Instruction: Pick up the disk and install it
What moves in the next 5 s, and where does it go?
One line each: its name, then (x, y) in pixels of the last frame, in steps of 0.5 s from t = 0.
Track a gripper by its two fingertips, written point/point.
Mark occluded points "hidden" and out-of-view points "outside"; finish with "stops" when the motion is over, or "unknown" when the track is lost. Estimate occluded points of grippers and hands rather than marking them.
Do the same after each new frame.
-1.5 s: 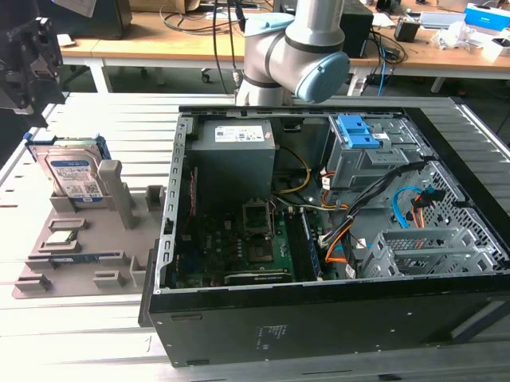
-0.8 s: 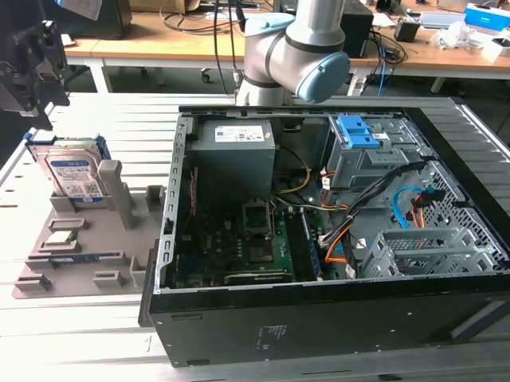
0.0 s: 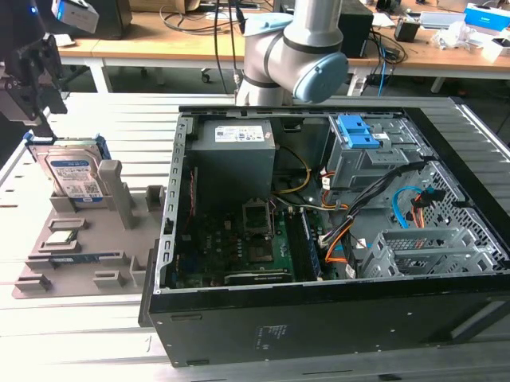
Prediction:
black two-finger gripper: (47, 136)/(60, 112) (48, 141)/(61, 117) (49, 146)/(62, 122) (50, 151)/(63, 128) (51, 156)/(64, 133) (54, 162)/(66, 138) (57, 166)/(69, 144) (60, 170)/(71, 148) (61, 171)/(72, 148) (61, 170)/(71, 151) (63, 168)/(69, 156)

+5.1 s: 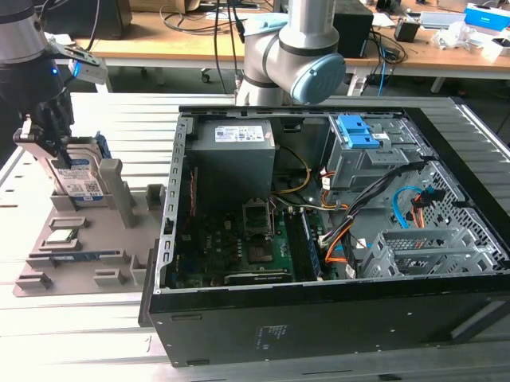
hard disk in blue caddy: (75, 170) (75, 170) (75, 170) (74, 169) (72, 166) (71, 164) (69, 161) (67, 157) (65, 154) (62, 151) (59, 146)
black two-finger gripper: (64, 168)/(69, 157) (64, 168)/(69, 157) (64, 168)/(69, 157) (63, 166)/(67, 155) (61, 164)/(66, 153) (60, 162)/(65, 150) (58, 158)/(63, 146) (56, 153)/(61, 141) (53, 147)/(59, 136) (51, 143)/(57, 132) (48, 138)/(54, 127)

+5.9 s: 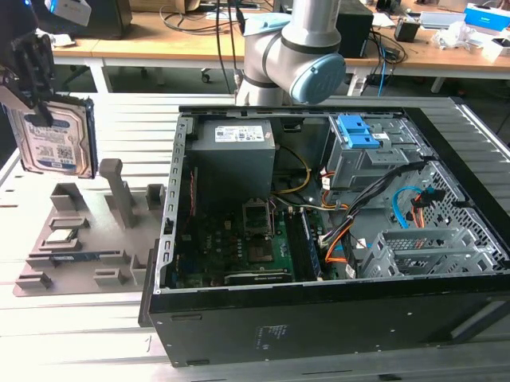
hard disk in blue caddy: (53, 135) (51, 130) (48, 124) (45, 116) (41, 109) (38, 102) (35, 95) (31, 85) (26, 74) (23, 67) (20, 59)
black two-finger gripper: (42, 126)/(49, 115) (39, 119)/(45, 108) (35, 111)/(41, 100) (30, 102)/(37, 91) (27, 94)/(34, 83) (23, 87)/(31, 76) (19, 79)/(27, 68) (14, 69)/(23, 58) (9, 56)/(18, 46) (5, 49)/(14, 38) (3, 44)/(11, 33)

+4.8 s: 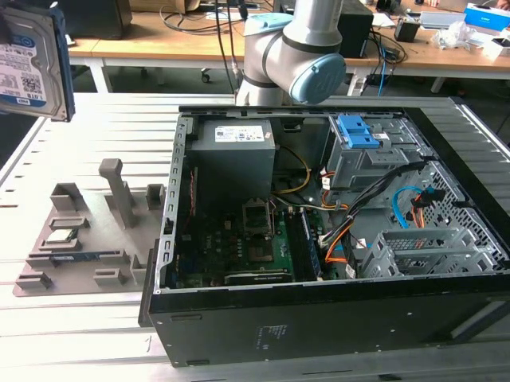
hard disk in blue caddy: (22, 62) (18, 55) (15, 48) (12, 41) (9, 34) (7, 27) (5, 20) (2, 13) (2, 9) (1, 5) (4, 5)

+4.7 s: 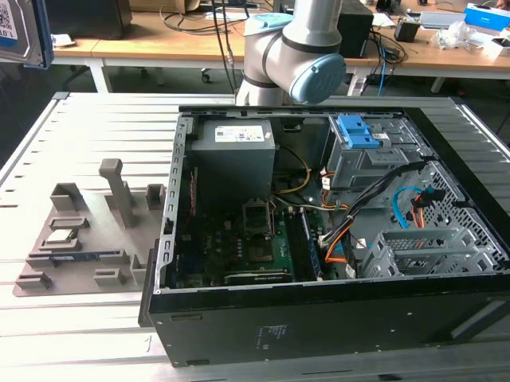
hard disk in blue caddy: (1, 5) (6, 5) (18, 7) (40, 9) (75, 11) (103, 13) (129, 14) (164, 15) (197, 16) (228, 17) (260, 18)

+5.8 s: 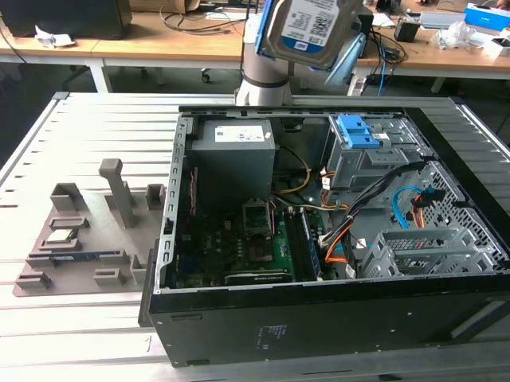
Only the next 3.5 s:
hard disk in blue caddy: (311, 19) (344, 20) (378, 22) (404, 23) (423, 24) (437, 24) stops

